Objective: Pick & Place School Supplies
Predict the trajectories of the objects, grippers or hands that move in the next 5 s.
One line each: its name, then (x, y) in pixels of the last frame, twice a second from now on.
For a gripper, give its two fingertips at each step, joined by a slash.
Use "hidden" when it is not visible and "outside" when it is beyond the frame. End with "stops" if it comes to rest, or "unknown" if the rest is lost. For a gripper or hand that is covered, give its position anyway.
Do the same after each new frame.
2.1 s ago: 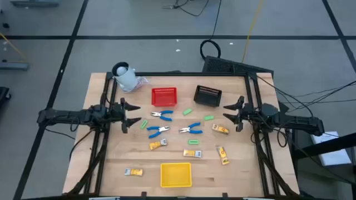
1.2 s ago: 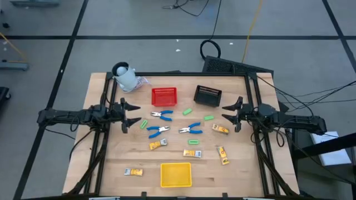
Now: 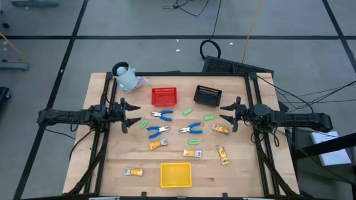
green eraser: (209, 118) (209, 118) (209, 118) (209, 118) (209, 118) (209, 118) (204, 126) (201, 112) (208, 96) (210, 98) (211, 102)
robot's right gripper: (220, 114)/(221, 108) (216, 117)/(216, 111) (209, 122)/(209, 116) (209, 122)/(208, 117) (209, 119)/(208, 114) (207, 120)/(207, 117) (205, 126)/(205, 124) (201, 110)/(201, 109) (210, 95)/(210, 94) (210, 99)/(211, 93) (205, 98)/(207, 93)

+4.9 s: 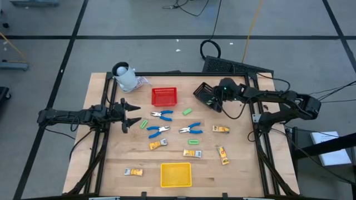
robot's right gripper: (208, 98)/(210, 93) (194, 107)/(195, 101) (183, 116)/(183, 110) (187, 114)/(187, 109) (188, 115)/(187, 110) (187, 113)/(186, 109) (187, 113)/(186, 108) (187, 113)/(186, 109) (185, 114)/(185, 114) (185, 115)/(185, 115) (187, 116)/(186, 112)

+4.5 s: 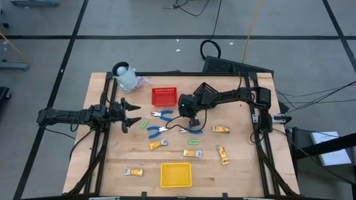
robot's right gripper: (185, 115)/(185, 115) (187, 116)/(186, 112) (188, 115)/(186, 109) (186, 115)/(184, 109) (185, 116)/(184, 110) (185, 114)/(184, 112) (185, 115)/(185, 114) (186, 114)/(186, 113) (185, 106)/(185, 105) (196, 93)/(196, 91) (204, 94)/(205, 92)

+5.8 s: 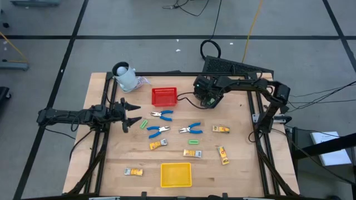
robot's right gripper: (203, 94)/(204, 89) (193, 117)/(192, 112) (195, 147)/(194, 141) (194, 148)/(193, 141) (193, 145)/(192, 138) (193, 146)/(193, 139) (193, 144)/(193, 142) (191, 145)/(190, 143) (188, 138)/(187, 135) (194, 116)/(194, 114) (200, 98)/(201, 96)

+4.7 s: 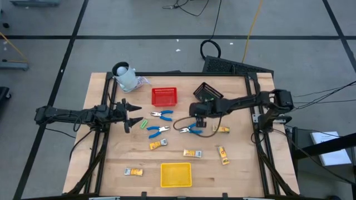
robot's left gripper: (142, 108)/(144, 118) (142, 108)/(144, 118) (142, 108)/(144, 118) (142, 108)/(144, 118) (142, 109)/(144, 118) (143, 116)/(146, 124) (139, 120)/(143, 129) (139, 120)/(144, 129) (141, 118)/(146, 126) (140, 120)/(146, 127) (143, 123)/(145, 125)
robot's right gripper: (196, 109)/(196, 107) (205, 93)/(205, 91) (209, 95)/(210, 93) (207, 97)/(209, 92) (201, 99)/(202, 95) (191, 116)/(191, 110) (190, 131)/(190, 125) (192, 141)/(192, 135) (193, 143)/(193, 138) stops

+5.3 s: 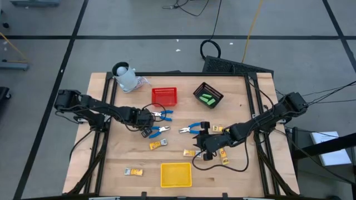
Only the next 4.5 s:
robot's left gripper: (144, 123)/(145, 124) (145, 119)/(146, 120) (153, 112)/(154, 113) (173, 109)/(173, 110) (182, 111)/(182, 112) (184, 113)/(184, 115) (186, 113)/(186, 115) stops
robot's right gripper: (193, 144)/(193, 138) (193, 144)/(192, 138) (188, 137)/(188, 132) (189, 127)/(188, 122) (188, 118)/(188, 113) (188, 116)/(188, 106) stops

